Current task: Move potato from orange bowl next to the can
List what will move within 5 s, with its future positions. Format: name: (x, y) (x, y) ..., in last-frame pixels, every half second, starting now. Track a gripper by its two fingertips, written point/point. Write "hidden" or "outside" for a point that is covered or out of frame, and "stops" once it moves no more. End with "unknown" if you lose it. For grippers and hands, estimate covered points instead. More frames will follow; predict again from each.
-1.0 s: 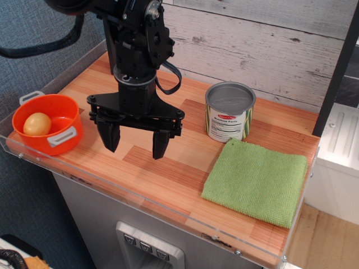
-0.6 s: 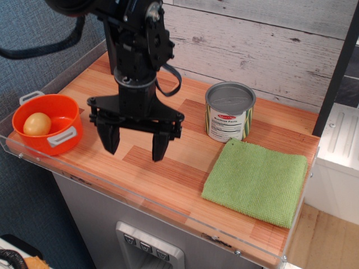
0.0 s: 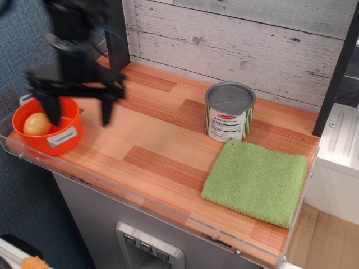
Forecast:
yellow potato: (37, 126) (37, 126) (37, 126) (37, 126) (37, 126) (40, 126) (43, 123) (44, 122) (42, 115) (38, 93) (77, 69)
black robot gripper: (56, 126)/(105, 125) (25, 109)/(70, 102) (13, 110)/(56, 101) (18, 119)/(59, 110) (21, 123)/(61, 114) (25, 130)/(64, 120) (29, 137)/(67, 126) (31, 136)/(62, 129) (30, 131)/(61, 123) (27, 110)/(58, 101) (67, 84)/(95, 77)

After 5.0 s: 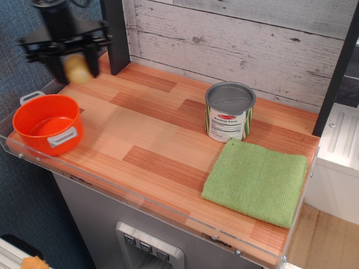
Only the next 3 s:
yellow potato: (77, 69) (127, 76) (151, 87) (153, 86) (154, 87) (156, 87) (158, 86)
black robot gripper: (67, 84)/(95, 77) (115, 89)/(141, 85) (140, 98)/(164, 96) (142, 98)/(166, 95) (142, 98)/(168, 94) (141, 98)/(170, 94) (139, 98)/(171, 93)

